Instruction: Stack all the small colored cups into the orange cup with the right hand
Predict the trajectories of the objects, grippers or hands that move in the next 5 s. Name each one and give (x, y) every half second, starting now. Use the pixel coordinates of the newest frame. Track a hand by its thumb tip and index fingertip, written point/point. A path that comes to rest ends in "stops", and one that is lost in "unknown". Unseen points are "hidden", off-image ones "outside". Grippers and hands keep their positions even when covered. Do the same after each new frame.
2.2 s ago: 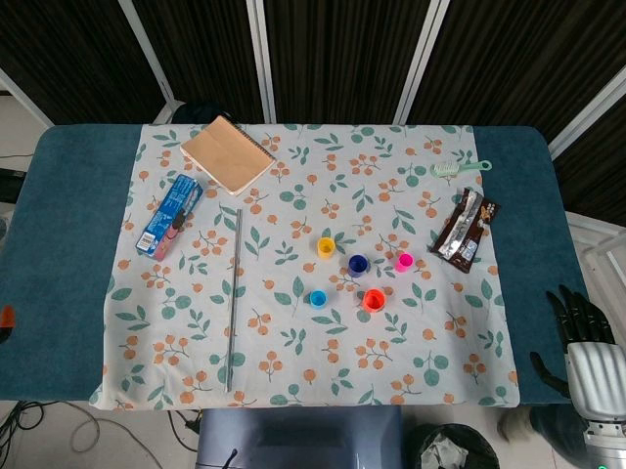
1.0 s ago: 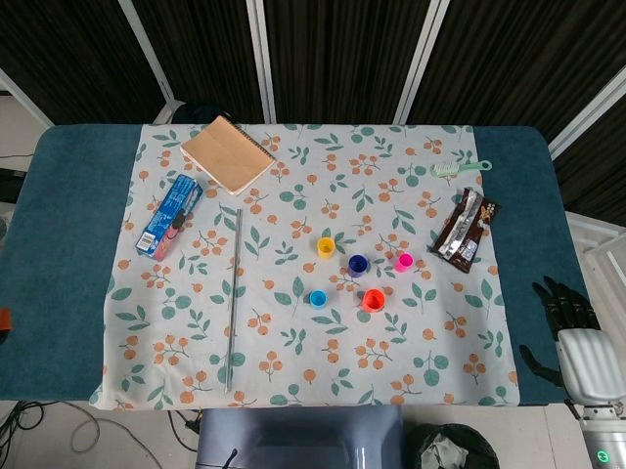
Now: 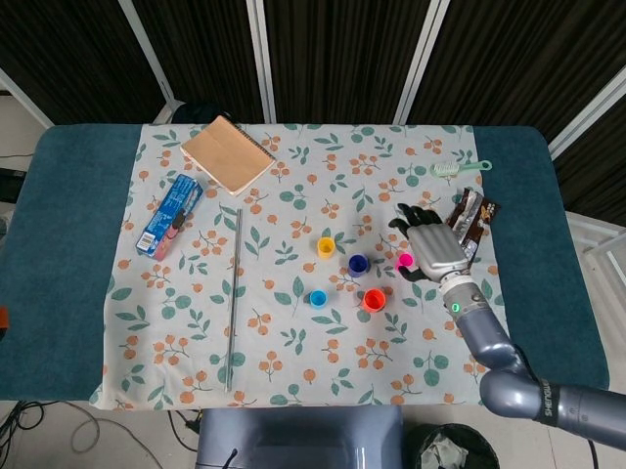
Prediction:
dark blue cup: (358, 266) (358, 266) (358, 266) (358, 266) (358, 266) (358, 266) (356, 265) (362, 270) (371, 280) (374, 295) (377, 296)
right robot hand: (400, 269)/(389, 225) (379, 278)/(369, 240) (367, 280)/(358, 248) (355, 279)/(347, 250) (353, 278)/(347, 254) (354, 275)/(350, 256) (353, 273)/(350, 256) (360, 279)/(356, 259) (371, 291)/(365, 269) (372, 307)/(366, 285) (376, 307)/(370, 287)

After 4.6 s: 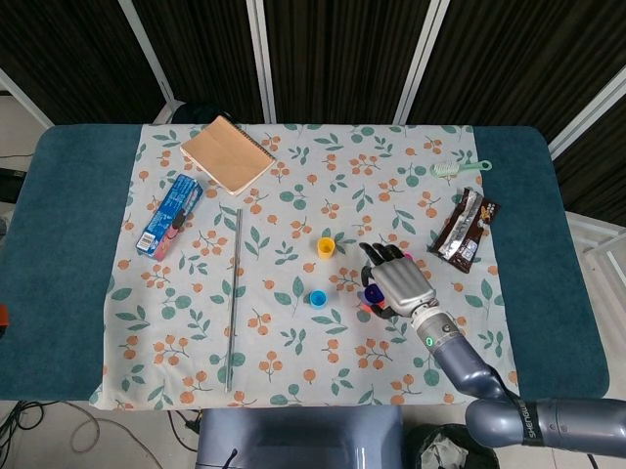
yellow cup: (326, 247) (326, 247) (326, 247) (326, 247) (326, 247) (326, 247) (326, 247) (326, 247) (325, 247) (326, 245) (363, 271)
right robot hand: (372, 306)/(366, 284) (377, 308)/(371, 287) (371, 296)/(360, 261) (359, 282)/(345, 239) (329, 264)/(320, 233) (322, 262)/(315, 236) (323, 259)/(320, 238) (325, 256)/(323, 238) (325, 256)/(323, 238) (326, 254)/(324, 235) (365, 281)/(361, 260)

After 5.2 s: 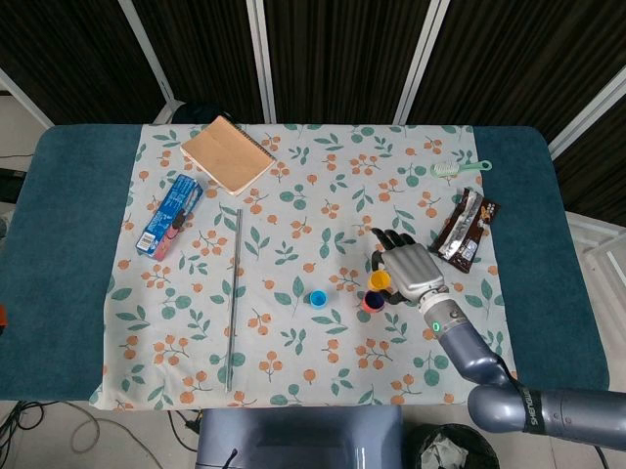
yellow cup: (379, 281) (383, 298) (378, 296) (375, 300) (375, 299) hidden (375, 299) stops
right robot hand: (380, 291)/(376, 270) (386, 309)/(381, 287) (380, 307)/(375, 285) (379, 310)/(370, 286) (364, 305)/(347, 259) (340, 306)/(325, 271) (325, 311)/(312, 283) (319, 312)/(309, 290) (319, 309)/(312, 291) stops

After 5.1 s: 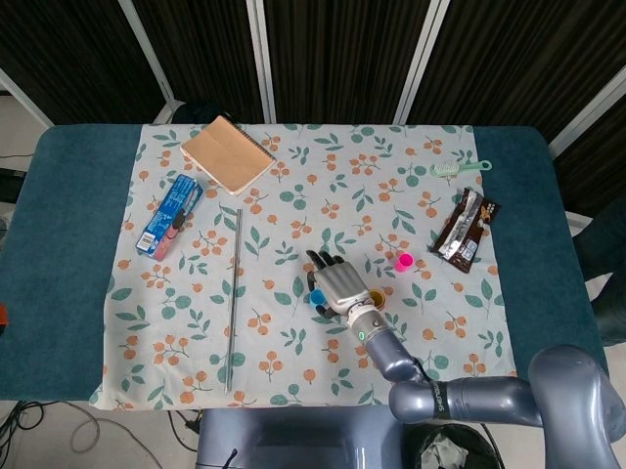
light blue cup: (318, 298) (343, 282) (378, 290) (384, 294) (380, 296) (375, 298) stops
right robot hand: (318, 307)/(312, 289) (343, 292)/(338, 274) (379, 300)/(374, 282) (384, 304)/(380, 285) (381, 306)/(376, 286) (384, 300)/(373, 264) (401, 275)/(395, 241) (408, 270)/(405, 247) (406, 269)/(403, 249) stops

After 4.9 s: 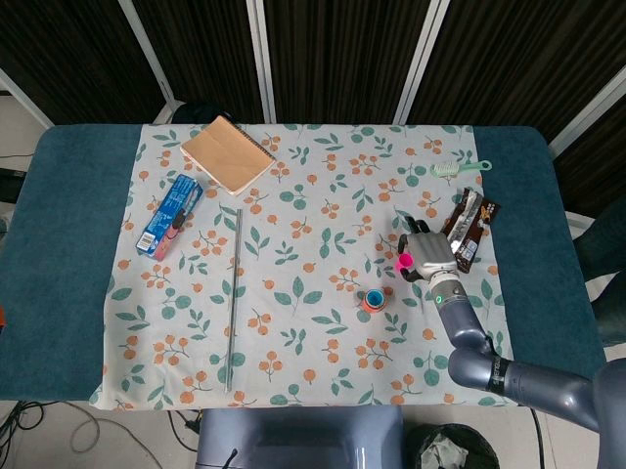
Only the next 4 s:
pink cup: (404, 262) (404, 262) (404, 262) (404, 262) (400, 264) (388, 269) (374, 288) (377, 292) (377, 296)
right robot hand: (402, 270)/(400, 252) (401, 270)/(399, 253) (401, 269)/(400, 253) (402, 269)/(401, 254) (397, 272)/(396, 256) (387, 277)/(384, 260) (373, 296)/(368, 279) (377, 300)/(373, 283) (378, 306)/(371, 285)

